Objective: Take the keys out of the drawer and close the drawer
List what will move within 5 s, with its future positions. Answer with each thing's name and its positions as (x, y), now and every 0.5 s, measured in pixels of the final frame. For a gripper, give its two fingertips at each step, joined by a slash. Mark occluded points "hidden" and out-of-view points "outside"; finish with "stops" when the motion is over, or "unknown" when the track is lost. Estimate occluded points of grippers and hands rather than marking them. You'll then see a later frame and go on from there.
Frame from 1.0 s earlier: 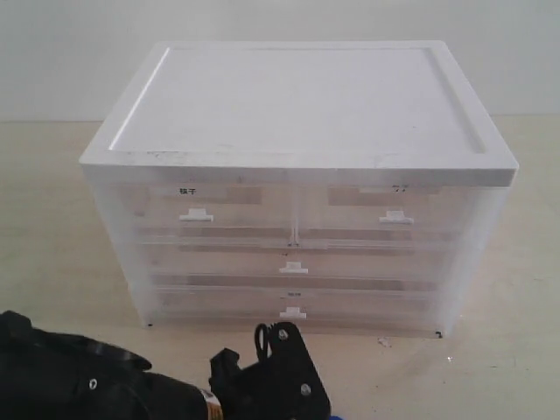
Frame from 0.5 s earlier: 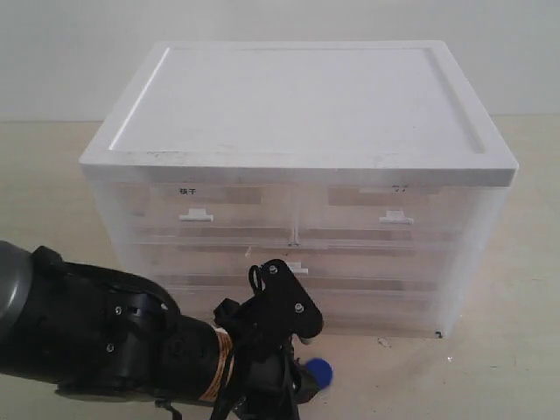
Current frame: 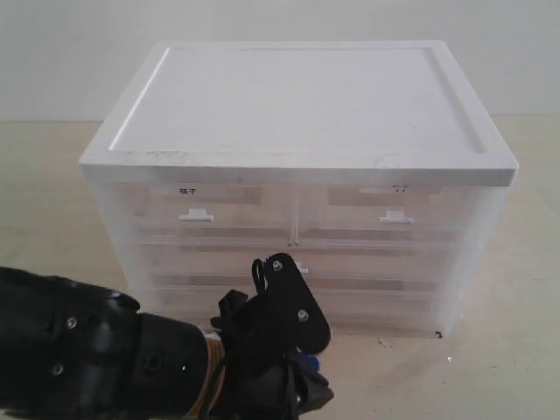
key bunch with blue fob: (291, 363) hidden hidden (267, 354) stops
robot's left gripper: (325, 396)/(327, 400) (313, 411)/(315, 415) (304, 396)/(306, 400) (296, 316)/(298, 322) (147, 250)/(149, 256) (125, 238)/(127, 245) (125, 238)/(127, 245) (133, 287)/(135, 295) (21, 237)/(25, 240) outside outside

